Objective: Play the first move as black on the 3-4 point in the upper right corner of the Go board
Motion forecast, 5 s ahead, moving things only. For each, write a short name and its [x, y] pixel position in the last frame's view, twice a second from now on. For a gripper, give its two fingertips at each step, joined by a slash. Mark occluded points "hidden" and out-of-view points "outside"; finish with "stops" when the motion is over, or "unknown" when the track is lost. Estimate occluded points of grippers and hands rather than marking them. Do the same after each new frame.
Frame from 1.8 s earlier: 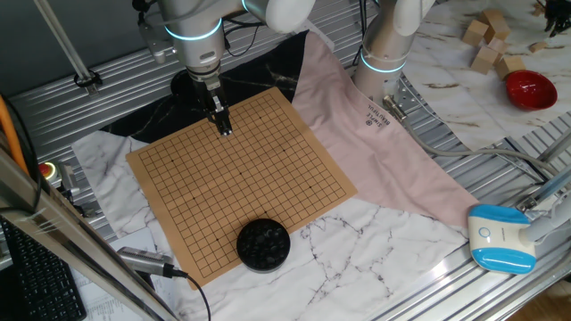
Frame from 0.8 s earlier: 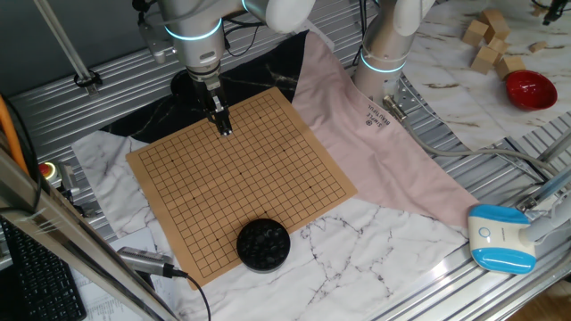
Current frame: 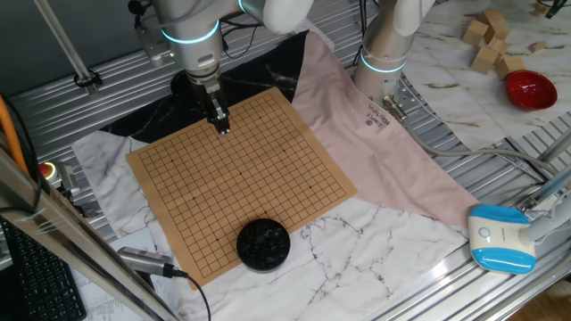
gripper: [223, 134]/[213, 116] [222, 145]/[220, 141] [224, 170]/[224, 170] [221, 185]/[221, 185] [220, 186]/[220, 186] [220, 186]/[220, 186] [221, 183]/[221, 183] [221, 183]/[221, 183] [221, 183]/[221, 183] [221, 192]/[221, 192] [225, 232]/[225, 232]

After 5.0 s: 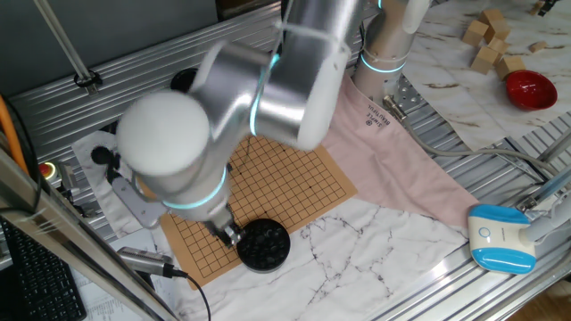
gripper: [225, 232]/[225, 232] [231, 243]/[231, 243] [240, 248]/[240, 248] [241, 249]/[241, 249] [241, 249]/[241, 249] [243, 249]/[243, 249] [261, 248]/[261, 248] [263, 255]/[263, 255] [264, 251]/[264, 251] [268, 247]/[268, 247] [268, 245]/[268, 245]

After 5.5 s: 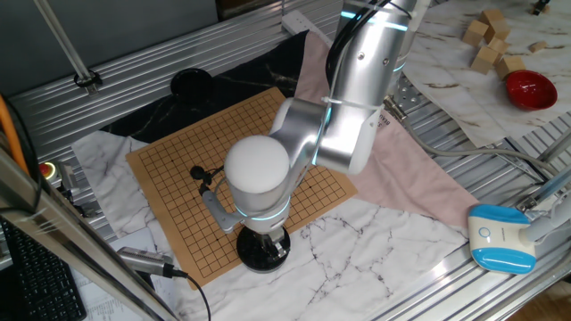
gripper: [272, 249]/[268, 242] [274, 249]/[270, 243] [272, 247]/[271, 246] [265, 241]/[265, 241] [266, 250]/[259, 243] [270, 259]/[256, 242] [268, 254]/[258, 242] [263, 248]/[261, 245] [264, 243]/[262, 241] [264, 244]/[262, 242] [269, 249]/[259, 238]

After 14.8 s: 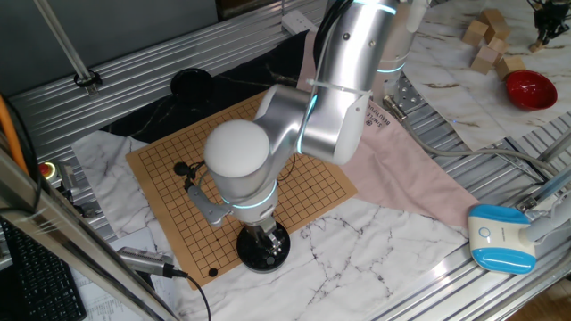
gripper: [270, 246]/[261, 236] [266, 246]/[261, 241] [265, 248]/[260, 242] [263, 252]/[258, 246] [261, 258]/[256, 252] [261, 260]/[256, 254] [261, 262]/[256, 256] [260, 261]/[257, 256] [258, 258]/[258, 258] [258, 253]/[258, 253] [260, 257]/[257, 253]

